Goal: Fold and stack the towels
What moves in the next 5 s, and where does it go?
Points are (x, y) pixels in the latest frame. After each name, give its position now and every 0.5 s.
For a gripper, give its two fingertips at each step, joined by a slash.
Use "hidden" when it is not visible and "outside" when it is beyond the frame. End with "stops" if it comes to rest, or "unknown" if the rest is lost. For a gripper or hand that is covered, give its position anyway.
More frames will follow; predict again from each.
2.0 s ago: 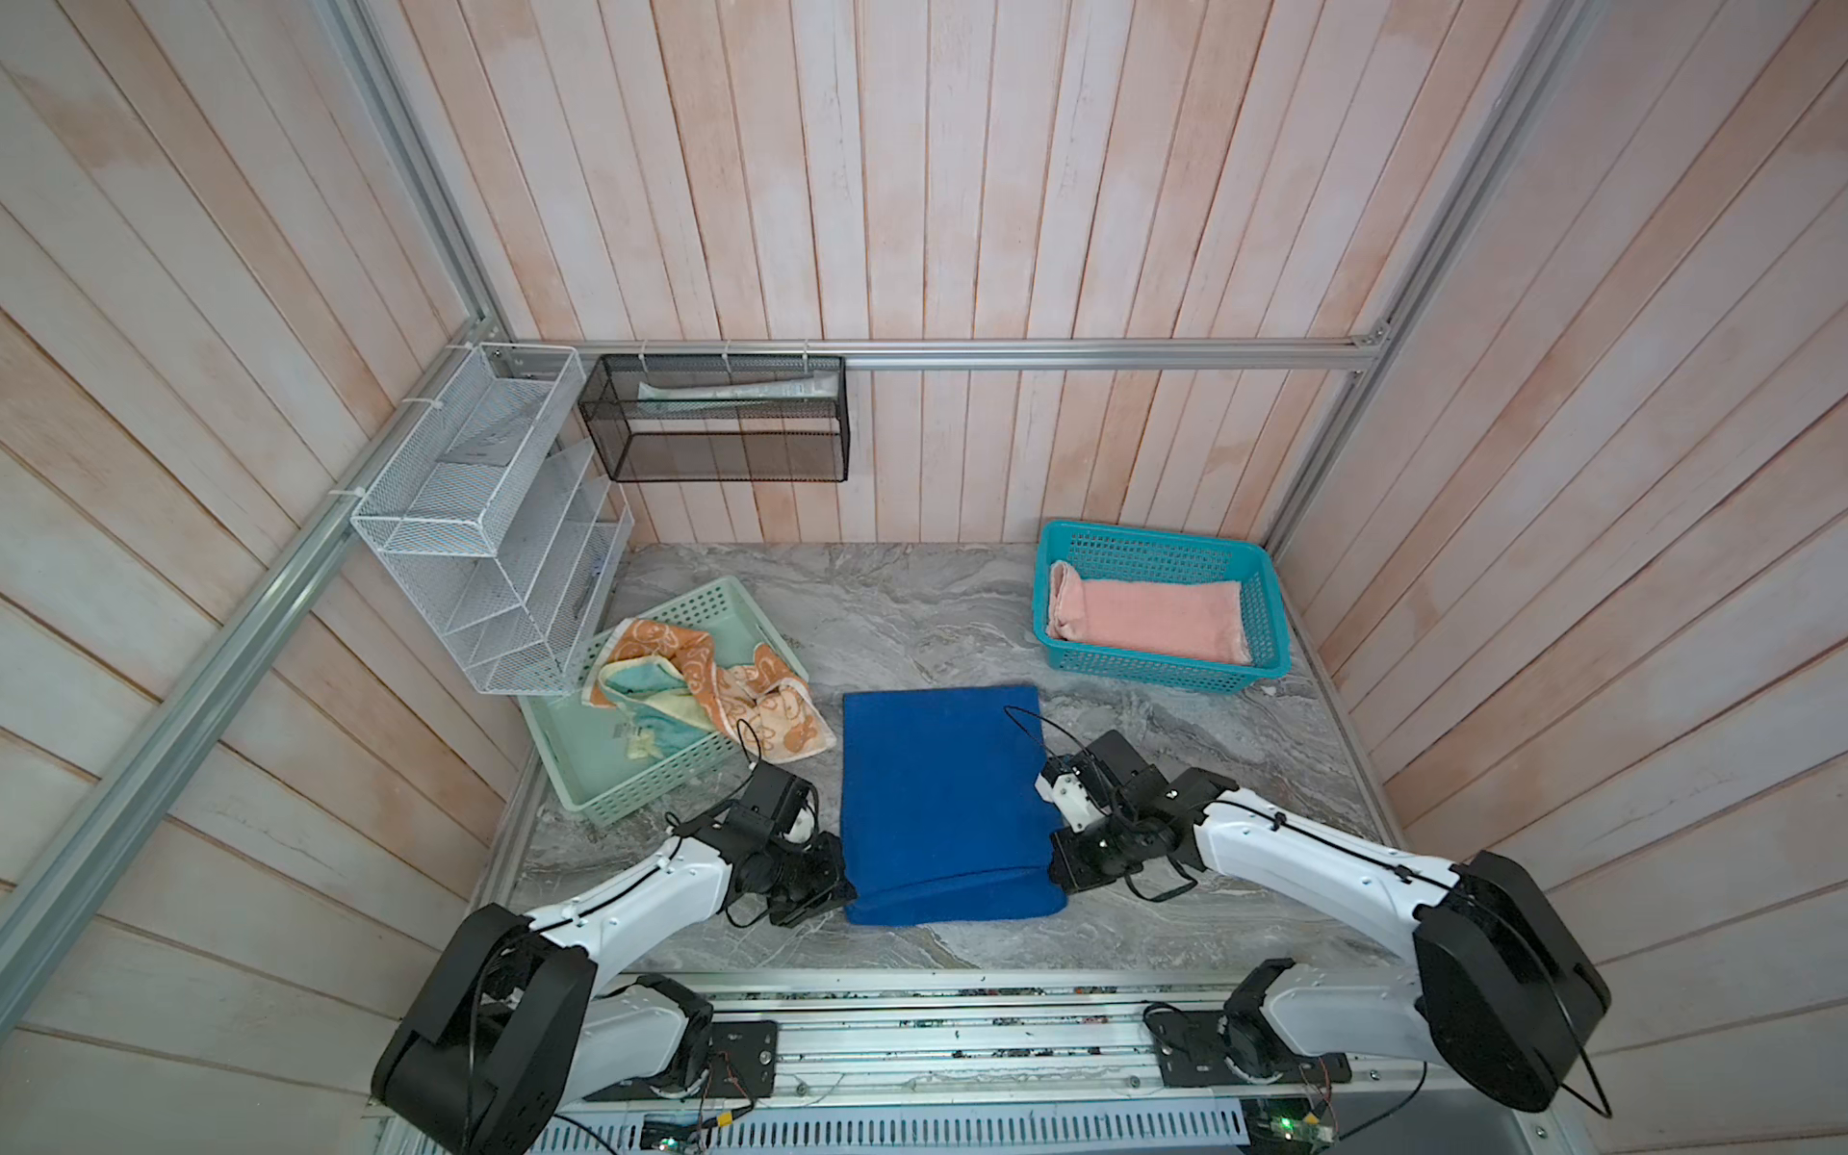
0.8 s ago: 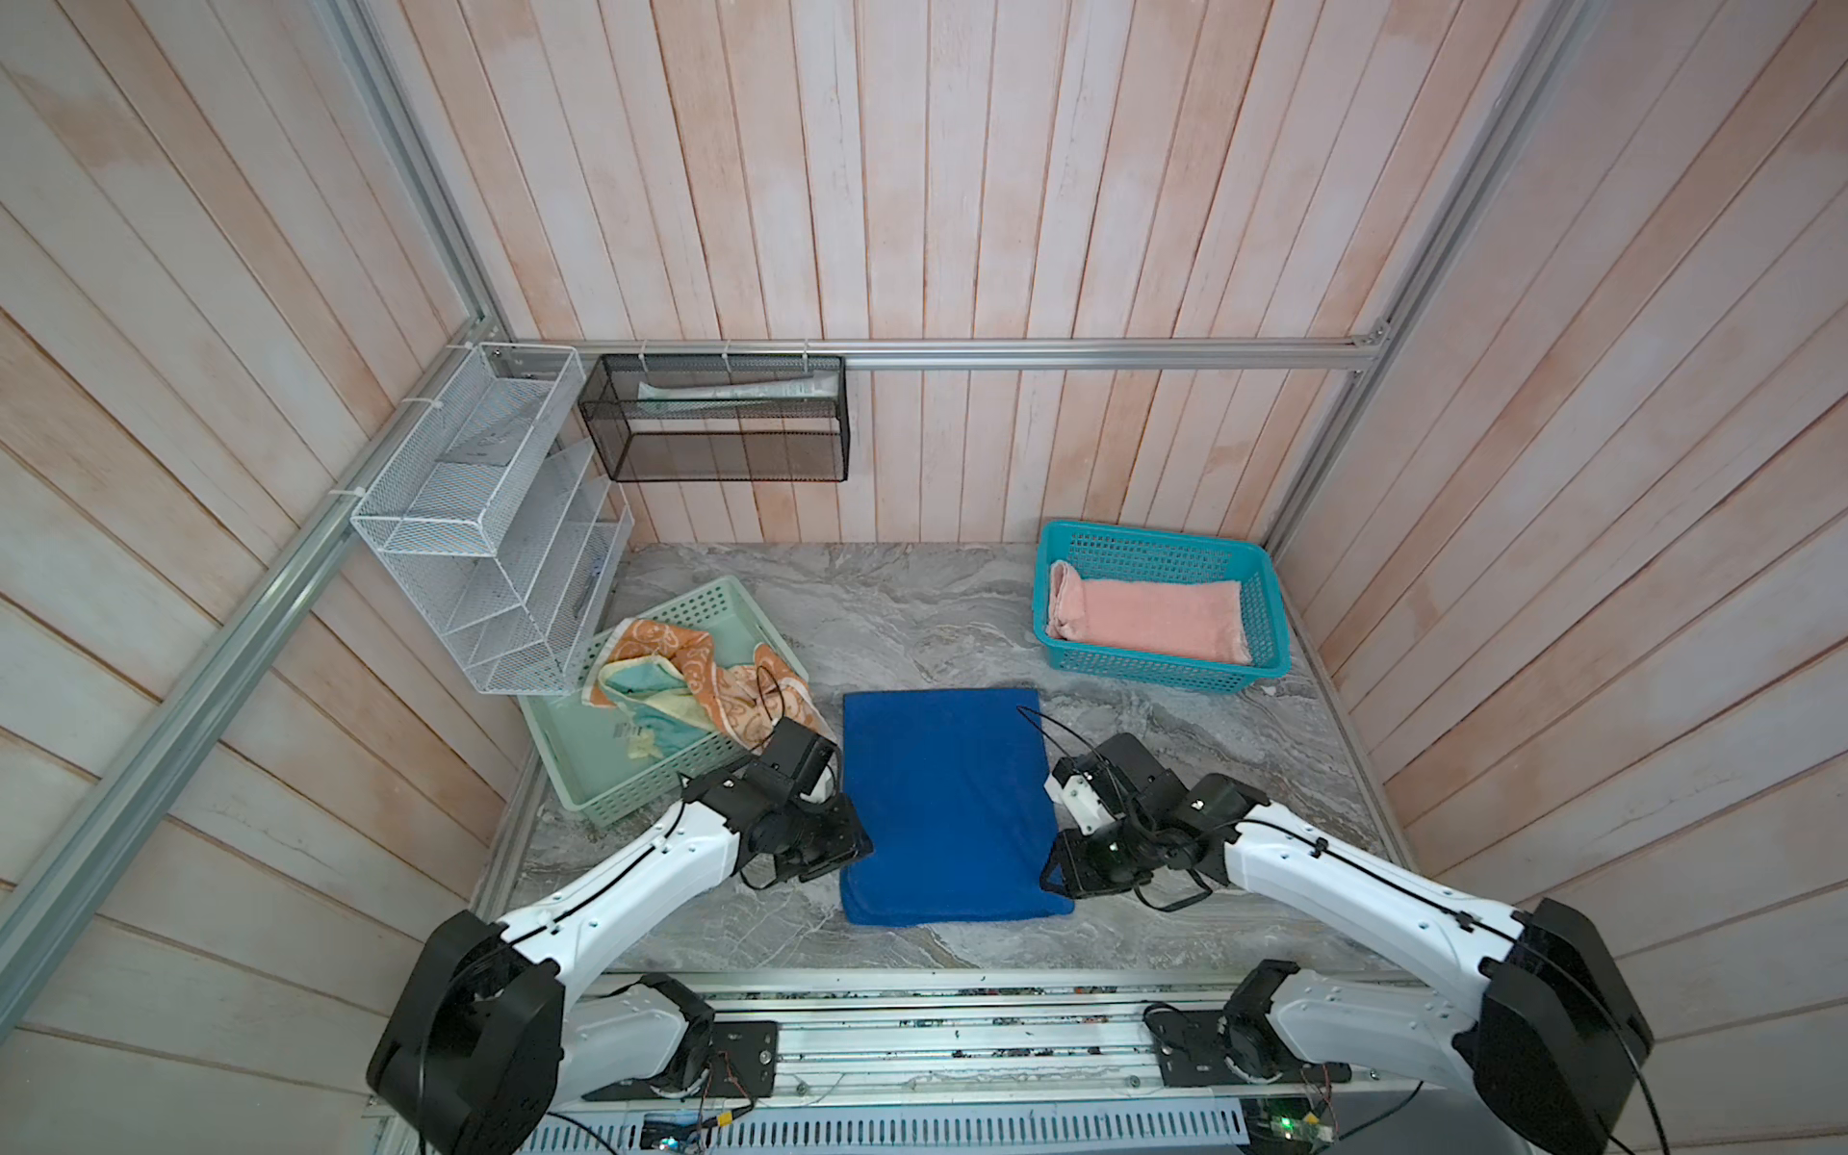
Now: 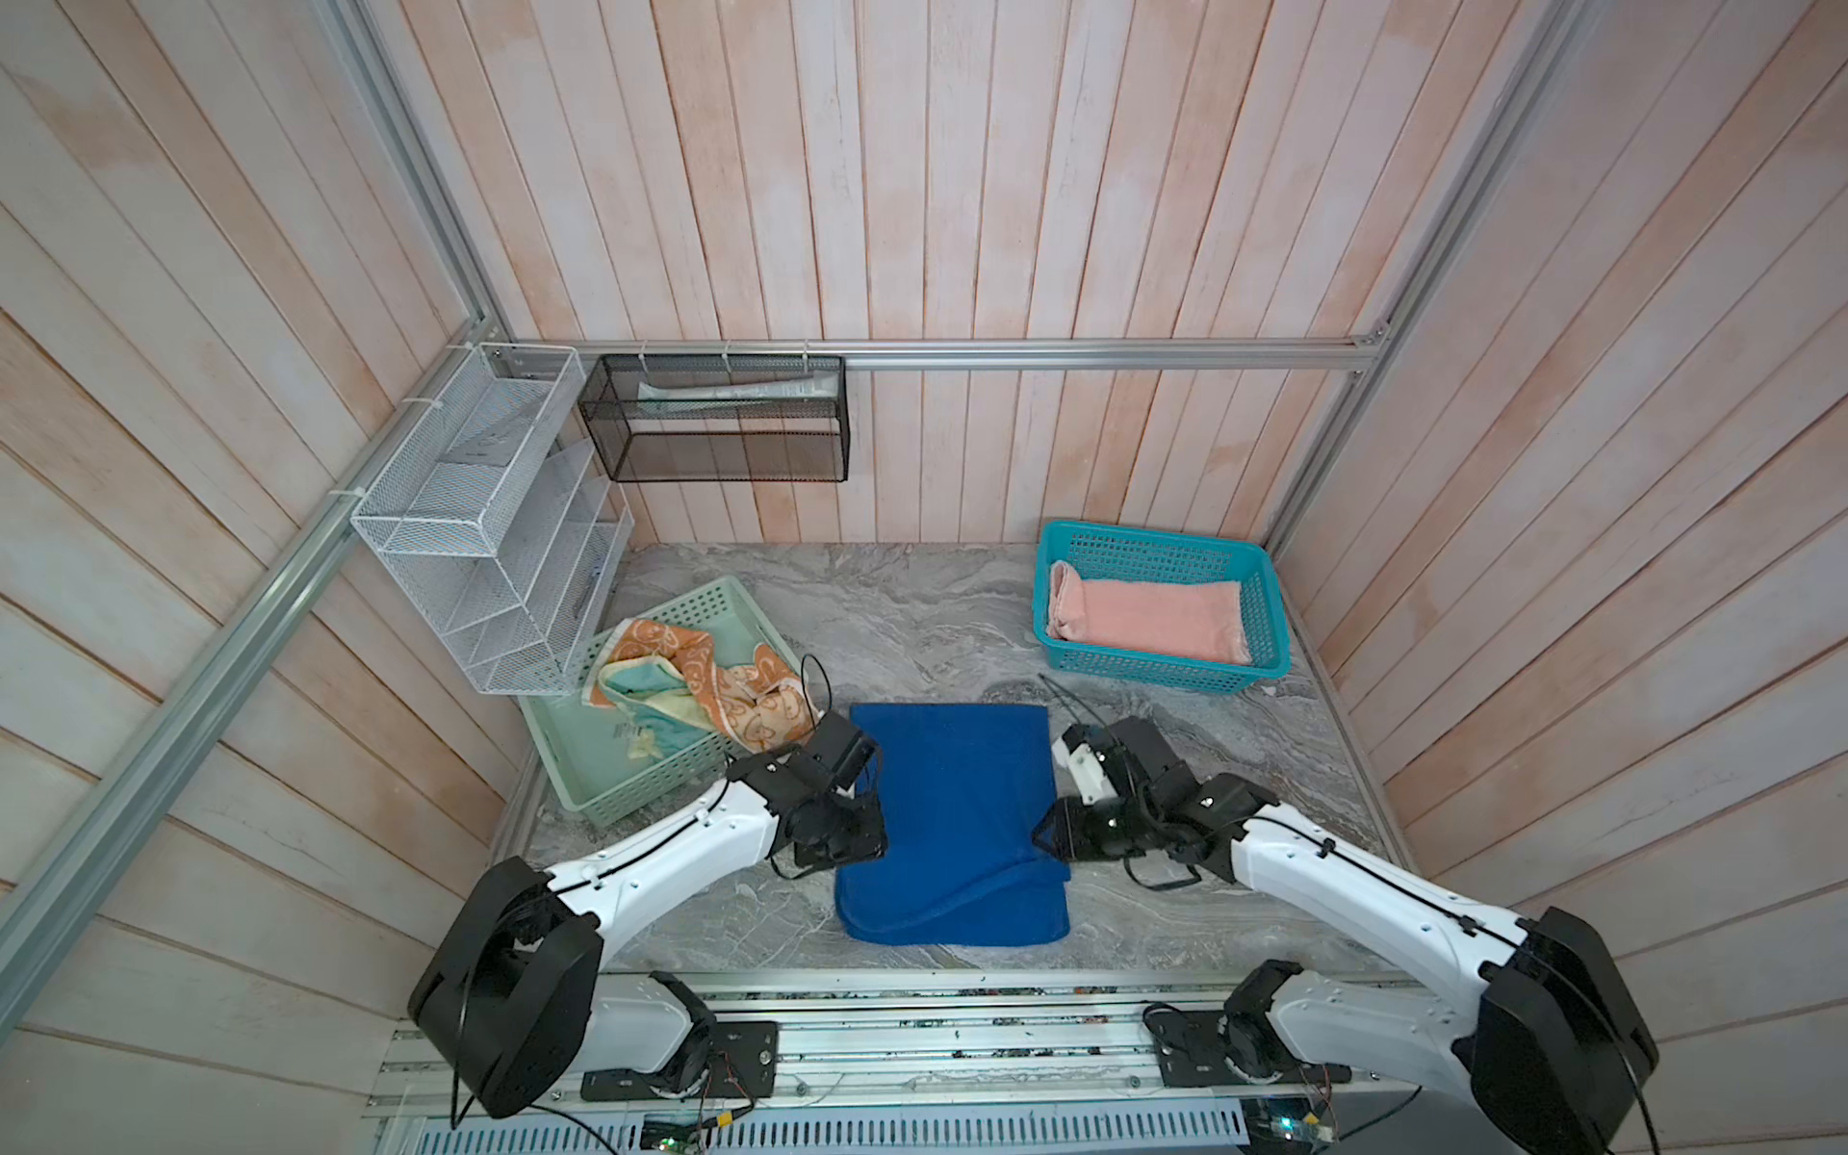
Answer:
blue towel: (950, 826) (950, 826) (950, 826) (956, 817) (982, 751) (1018, 702) (1004, 761) (959, 754) (962, 777) stops
left gripper: (884, 843)/(875, 858) (878, 713)/(872, 728) (884, 699)/(878, 713) (881, 697)/(875, 706) (883, 661)/(880, 672) (894, 644)/(891, 652) (885, 660)/(882, 669) (858, 660)/(855, 668) (861, 712)/(858, 720) (864, 744)/(859, 752) (866, 769)/(860, 778)
right gripper: (1031, 834)/(1042, 852) (1039, 725)/(1048, 742) (1025, 719)/(1034, 733) (1035, 703)/(1038, 714) (1070, 650)/(1073, 661) (1139, 635)/(1142, 647) (1122, 656)/(1125, 667) (1060, 668)/(1063, 677) (1064, 718)/(1067, 727) (1055, 755)/(1059, 764) (1049, 777)/(1054, 786)

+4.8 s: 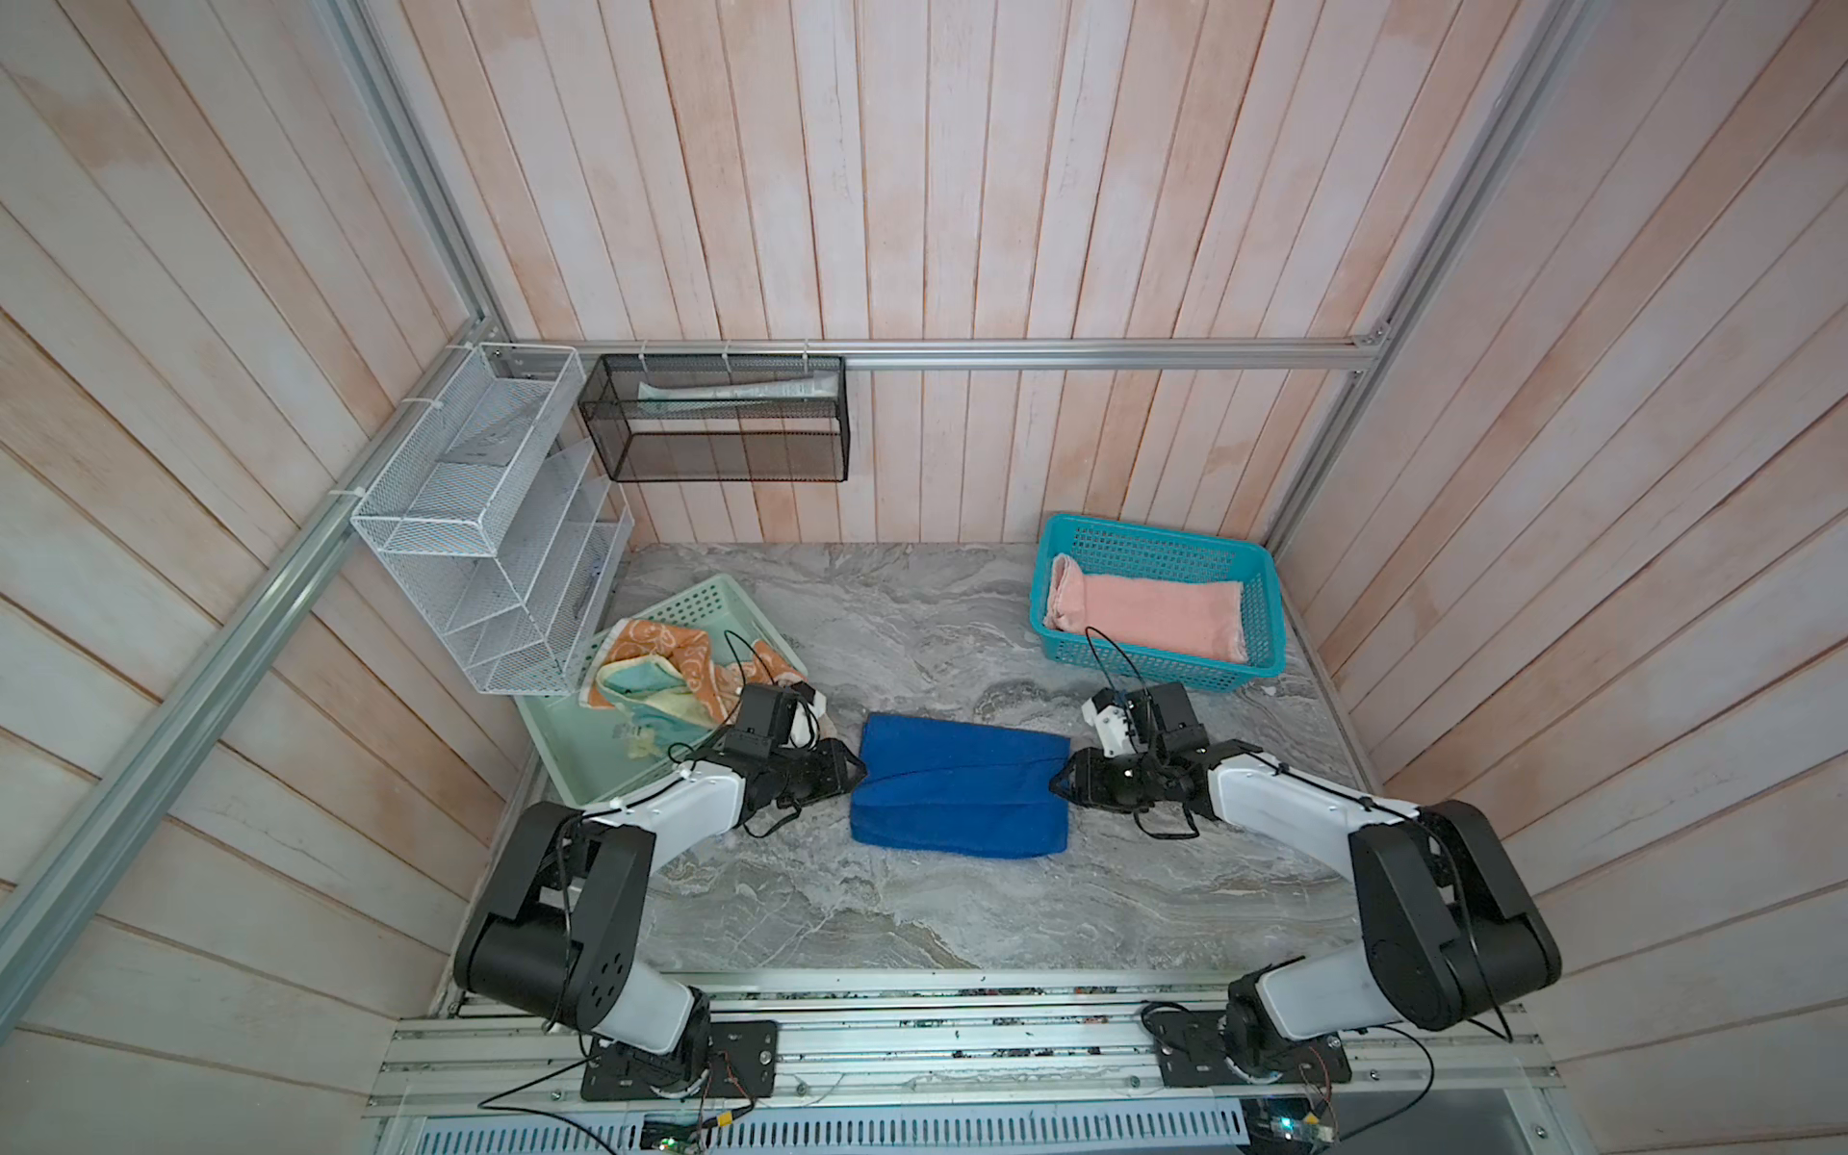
left gripper: (866, 765)/(860, 774) (864, 777)/(860, 786) (863, 765)/(860, 774) (858, 797)/(852, 806) stops
right gripper: (1048, 780)/(1054, 788) (1050, 772)/(1054, 781) (1060, 757)/(1063, 765) (1071, 849)/(1077, 858) (1071, 834)/(1079, 846) (1055, 828)/(1063, 838) (1034, 823)/(1042, 832) (1056, 816)/(1062, 828) (1053, 826)/(1061, 837) stops

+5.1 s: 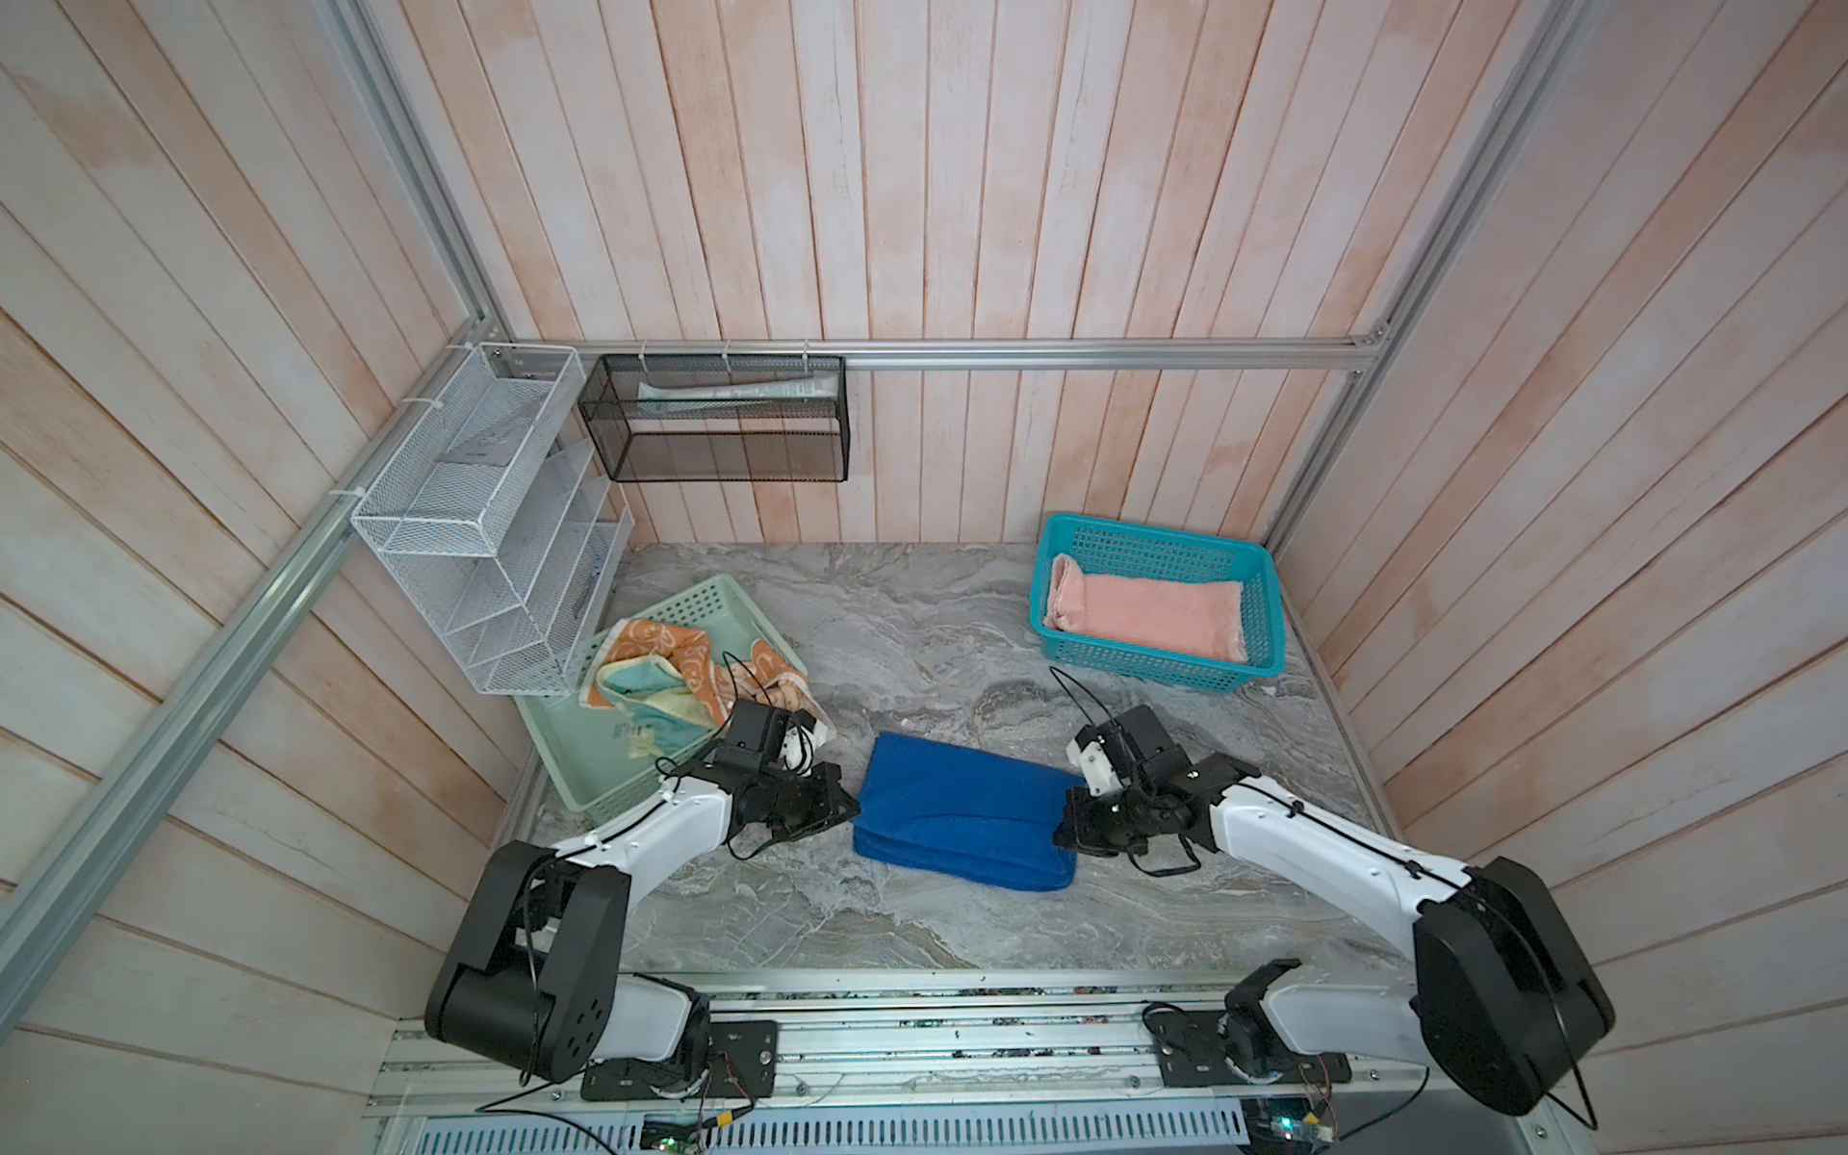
blue towel: (967, 811) (965, 816) (964, 817) (964, 817) (966, 822) (970, 836) (971, 846) (964, 839) (985, 765) (1064, 579) (1044, 584)
left gripper: (860, 806)/(858, 811) (858, 820)/(855, 828) (858, 823)/(855, 832) (858, 823)/(855, 832) (881, 826)/(876, 835) (938, 826)/(928, 836) (987, 828)/(972, 839) (988, 828)/(973, 837) (946, 781)/(933, 792) (919, 750)/(911, 759) (925, 747)/(916, 755)
right gripper: (1054, 834)/(1060, 843) (1056, 847)/(1062, 858) (1045, 847)/(1053, 858) (1047, 839)/(1053, 851) (1053, 836)/(1059, 845) (1050, 840)/(1058, 850) (1041, 839)/(1050, 850) (1013, 808)/(1022, 819) (1028, 715)/(1034, 724) (1086, 537)/(1092, 546) (1075, 537)/(1081, 547)

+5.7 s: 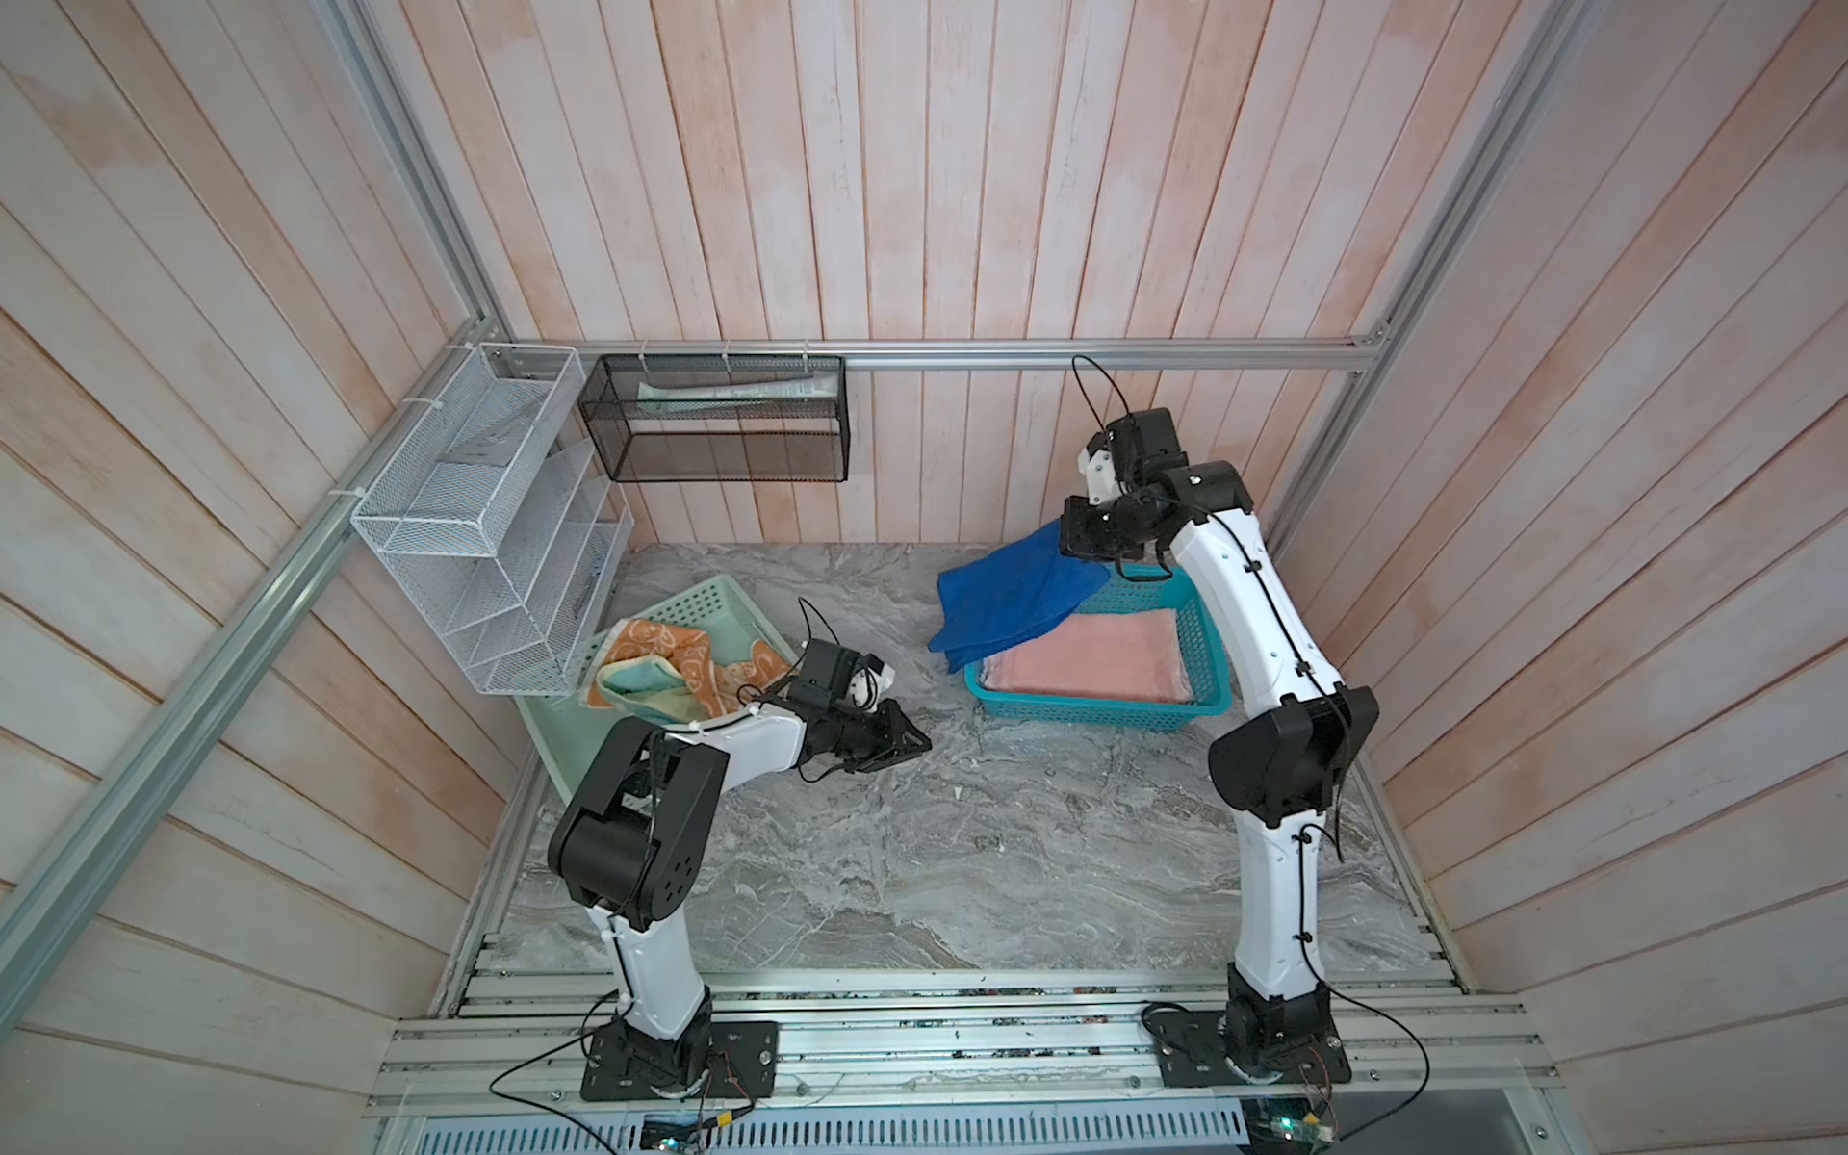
blue towel: (1016, 592) (1045, 633) (1086, 653) (1089, 651) (1089, 647) (1091, 627) (1094, 601) stops
orange rabbit-pattern towel: (719, 687) (719, 687) (719, 687) (719, 687) (719, 687) (725, 688) (723, 659) (778, 606) (882, 637) (878, 736) (878, 736)
teal basket: (1097, 644) (1097, 644) (1097, 644) (1097, 643) (1097, 639) (1097, 614) (1097, 583) stops
pink towel: (1086, 655) (1086, 655) (1086, 655) (1086, 654) (1086, 650) (1087, 627) (1089, 598) stops
left gripper: (933, 742)/(924, 751) (926, 741)/(921, 750) (924, 736)/(918, 745) (862, 681)/(856, 695) (759, 659)/(753, 677) (736, 683)/(728, 700) (732, 613)/(727, 624) (781, 500)/(775, 510) (869, 532)/(863, 540) (869, 699)/(863, 707) (860, 716)/(852, 731)
right gripper: (1060, 537)/(1066, 549) (1104, 610)/(1111, 622) (1126, 615)/(1135, 627) (1100, 653)/(1112, 666) (1046, 724)/(1056, 742) (1066, 703)/(1072, 720) (1079, 661)/(1086, 677) (1087, 650)/(1096, 668) (1081, 678)/(1091, 695) (1025, 757)/(1039, 774) (947, 722)/(962, 736)

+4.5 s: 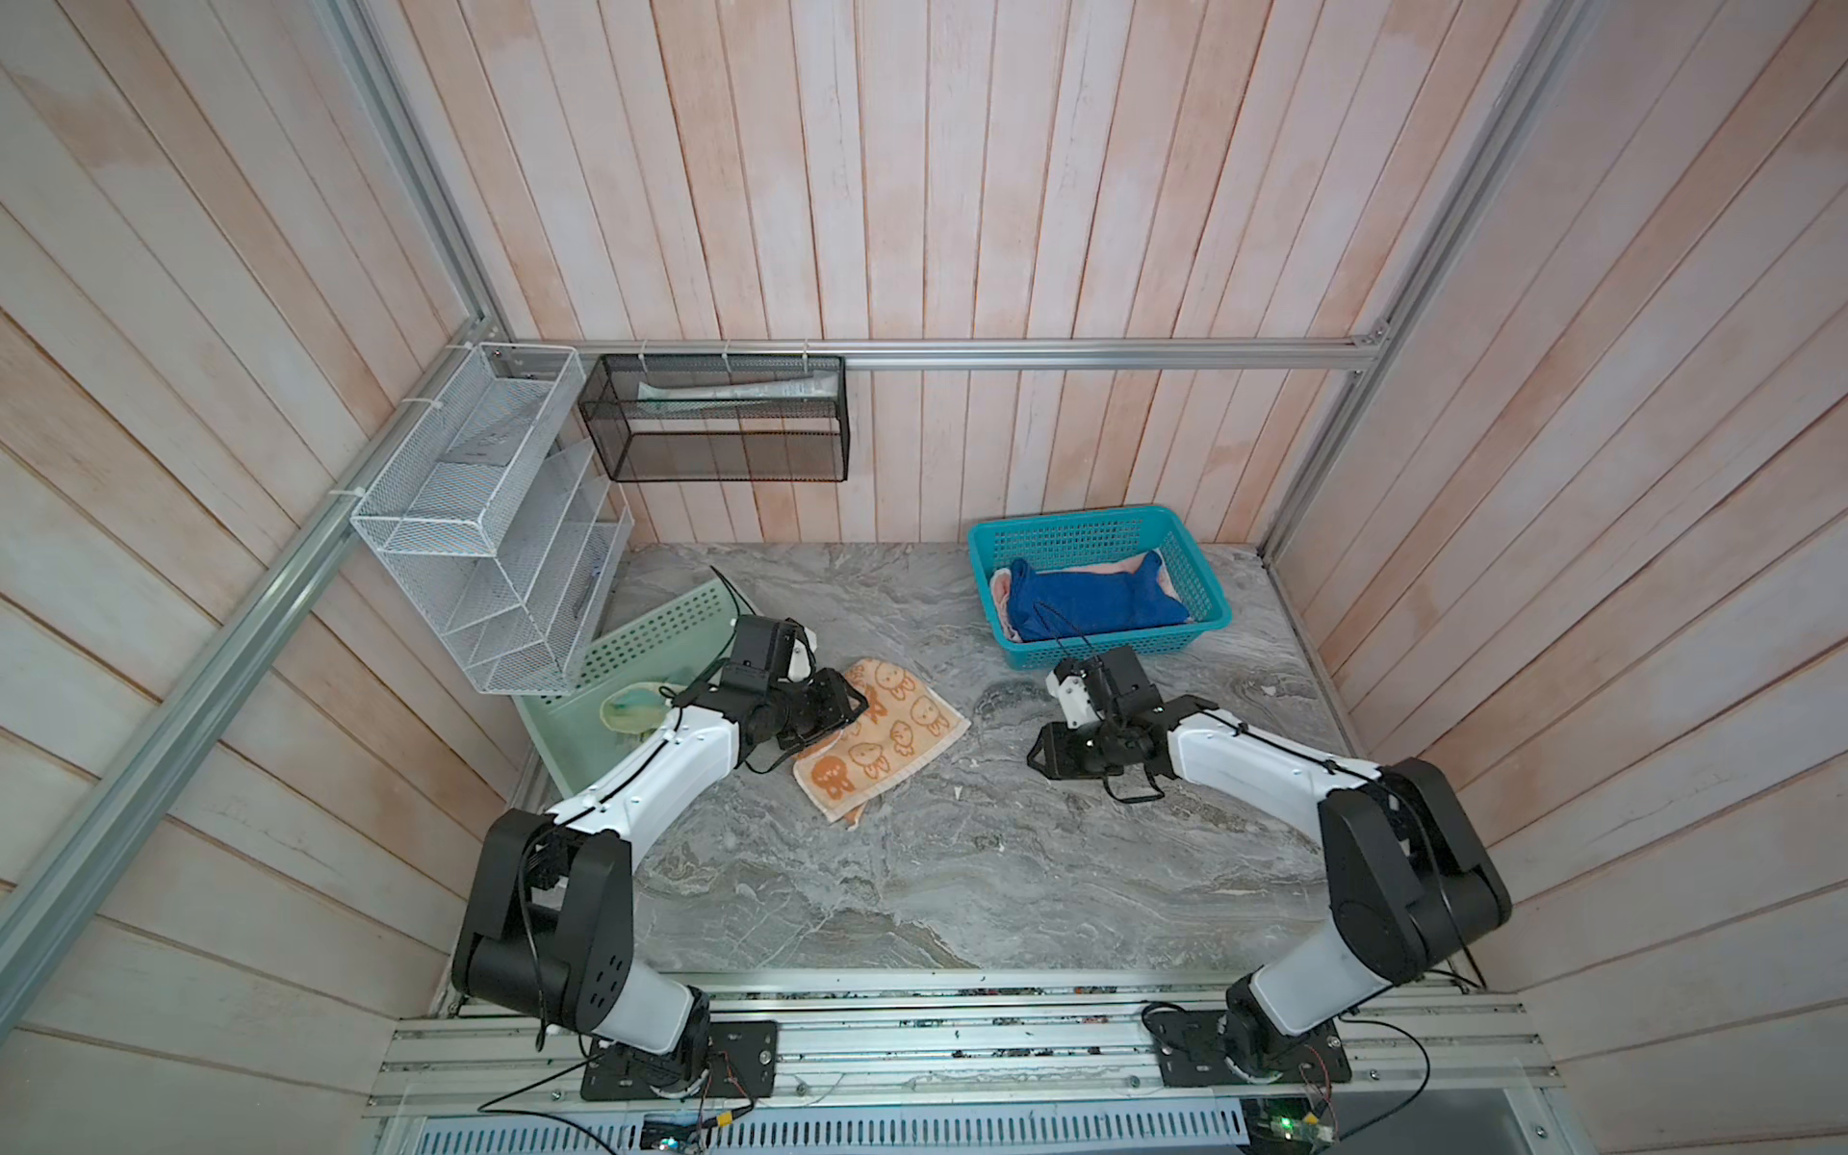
orange rabbit-pattern towel: (878, 736) (878, 736) (875, 739) (915, 762) (917, 755) (924, 742) (933, 762) (933, 765) (930, 736) (961, 670) (1005, 626)
left gripper: (869, 699)/(863, 707) (860, 716)/(852, 731) (826, 765)/(817, 785) (858, 817)/(846, 832) (862, 791)/(854, 804) (860, 762)/(852, 777) (869, 800)/(860, 811) (869, 820)/(860, 829) (871, 693)/(865, 702) (888, 580)/(882, 589) (901, 527)/(896, 539)
right gripper: (1025, 757)/(1039, 774) (947, 722)/(962, 736) (947, 736)/(956, 751) (1002, 797)/(1008, 811) (995, 784)/(1003, 796) (1013, 762)/(1019, 774) (1022, 783)/(1028, 794) (1022, 791)/(1028, 803) (1036, 686)/(1042, 698) (1103, 567)/(1108, 579) (1177, 501)/(1180, 513)

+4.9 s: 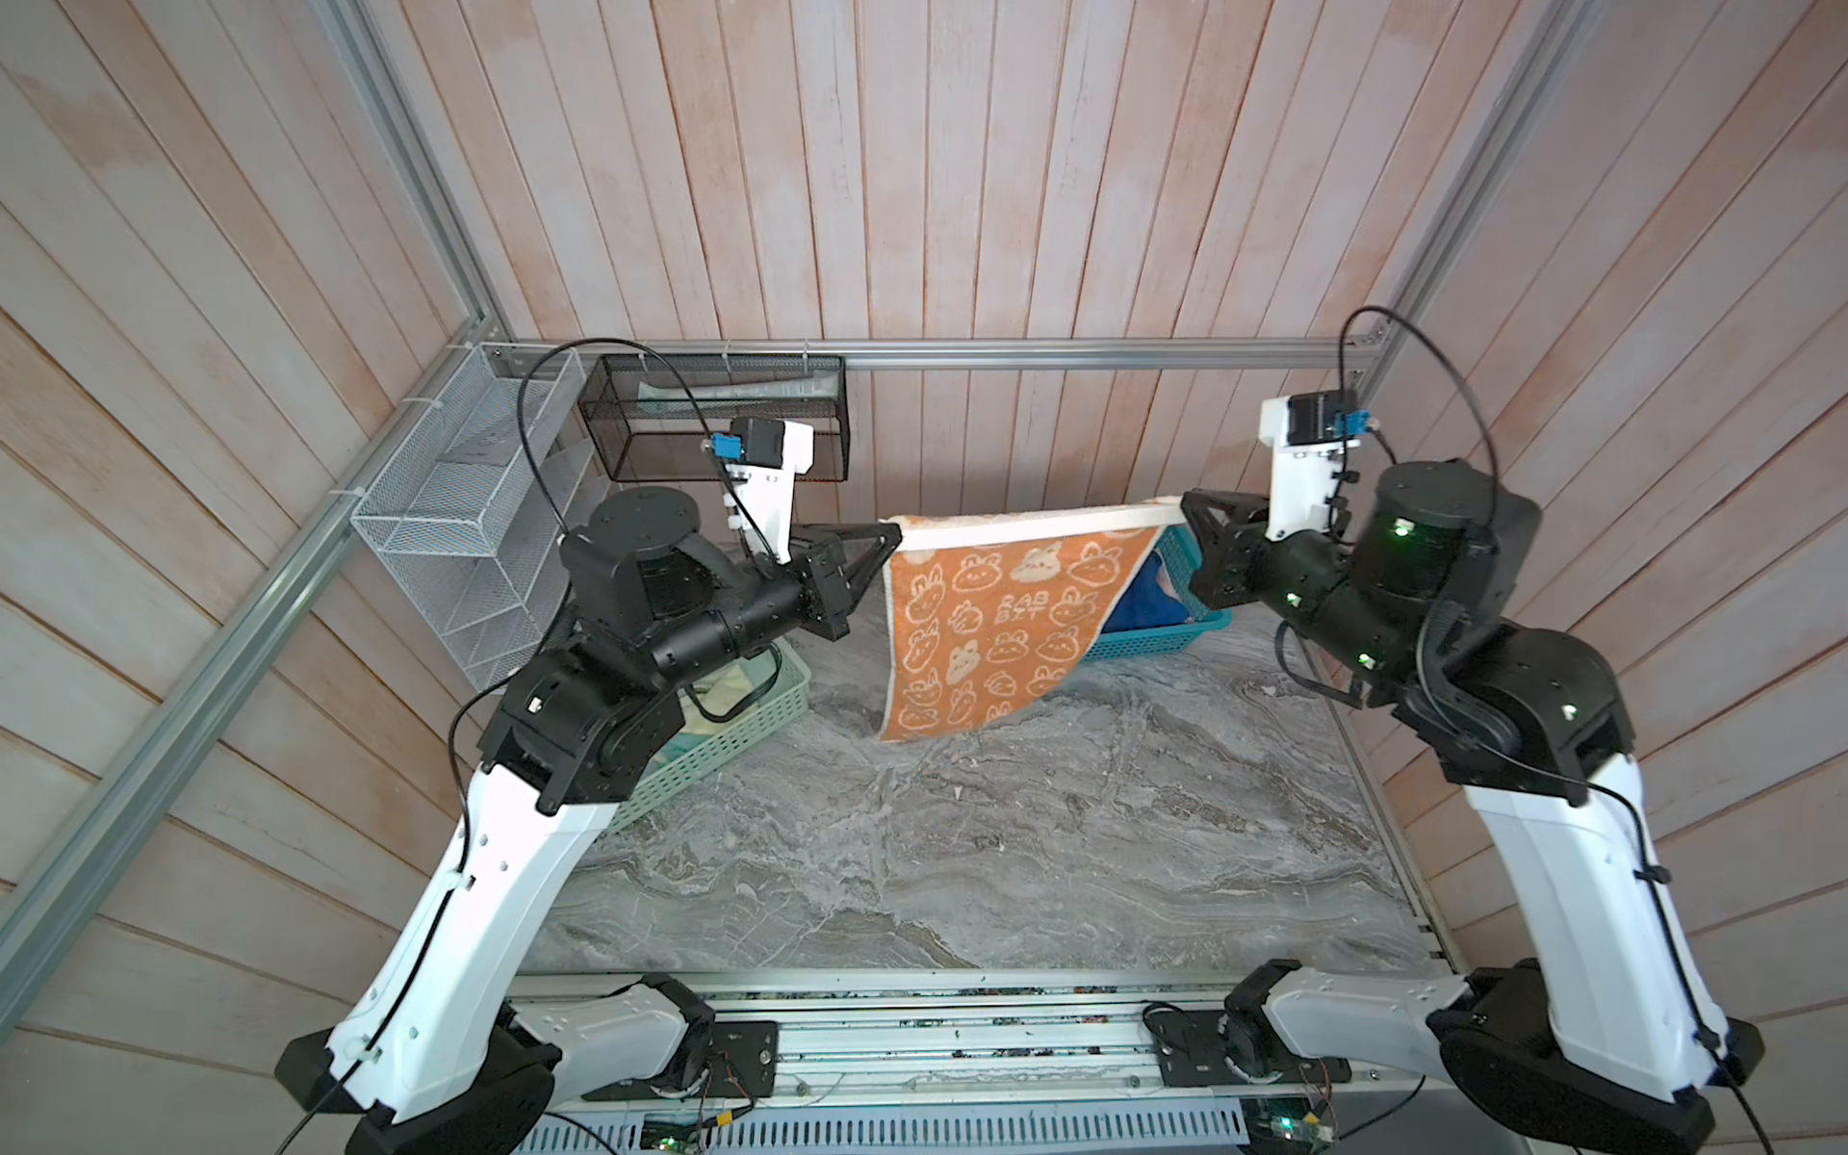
orange rabbit-pattern towel: (1002, 609) (1019, 693) (959, 719) (962, 751) (950, 760) (939, 769) (931, 784) (938, 820) (941, 771) stops
left gripper: (901, 528)/(895, 540) (904, 523)/(901, 534) (872, 572)/(869, 580) (875, 705)/(872, 713) (865, 681)/(861, 689) (854, 657)/(849, 666) (848, 674)/(843, 682) (860, 852)/(855, 860) (873, 778)/(867, 786) (873, 800)/(867, 809) (866, 837)/(860, 846)
right gripper: (1181, 500)/(1184, 511) (1161, 508)/(1164, 520) (1051, 563)/(1054, 572) (1045, 690)/(1048, 702) (1031, 664)/(1035, 675) (1016, 639)/(1021, 648) (1009, 656)/(1015, 665) (1031, 846)/(1037, 855) (1033, 770)/(1039, 778) (1038, 789)/(1044, 798) (1034, 817)/(1039, 826)

